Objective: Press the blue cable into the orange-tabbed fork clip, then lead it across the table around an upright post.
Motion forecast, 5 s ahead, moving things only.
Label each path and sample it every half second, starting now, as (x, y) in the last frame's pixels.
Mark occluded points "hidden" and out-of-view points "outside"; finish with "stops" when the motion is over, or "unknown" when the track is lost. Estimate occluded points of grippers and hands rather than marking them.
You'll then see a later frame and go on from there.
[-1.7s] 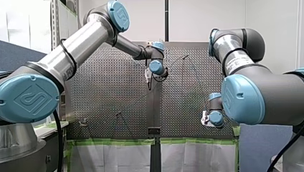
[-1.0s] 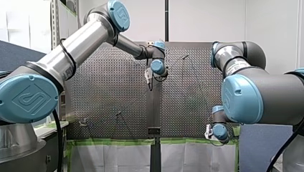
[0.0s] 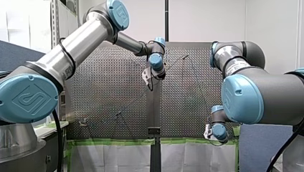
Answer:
robot's left gripper: (162, 75) (165, 76) (168, 72) (172, 55) (176, 50) (175, 51) (172, 52) (171, 52) (171, 51) (167, 42) (160, 32)

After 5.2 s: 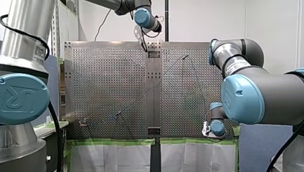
robot's left gripper: (158, 27) (153, 17) (150, 17) (149, 29) (143, 45) (142, 58) (139, 79) (137, 98) (135, 104) stops

